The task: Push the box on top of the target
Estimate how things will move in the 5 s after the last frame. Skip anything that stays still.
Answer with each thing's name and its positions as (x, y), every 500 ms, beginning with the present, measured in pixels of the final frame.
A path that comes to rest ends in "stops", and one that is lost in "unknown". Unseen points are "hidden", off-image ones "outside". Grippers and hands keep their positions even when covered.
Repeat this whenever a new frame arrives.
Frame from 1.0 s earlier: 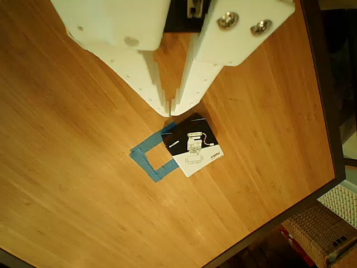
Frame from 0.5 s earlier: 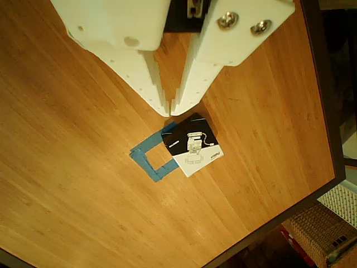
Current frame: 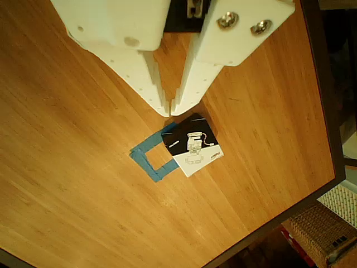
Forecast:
black and white box: (191, 144) (191, 144) (202, 144) (200, 136) (166, 105) (153, 61) (187, 73) (181, 75) (176, 70) (174, 79) (179, 85)

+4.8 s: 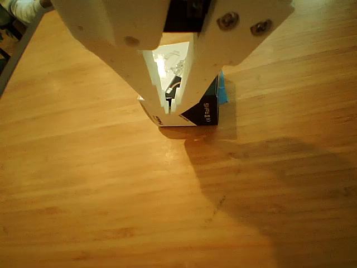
black and white box: (180, 85) (177, 85) (174, 84) (173, 89) (168, 97) (161, 105) (153, 113) (150, 131) (151, 138) (153, 142) (151, 147)

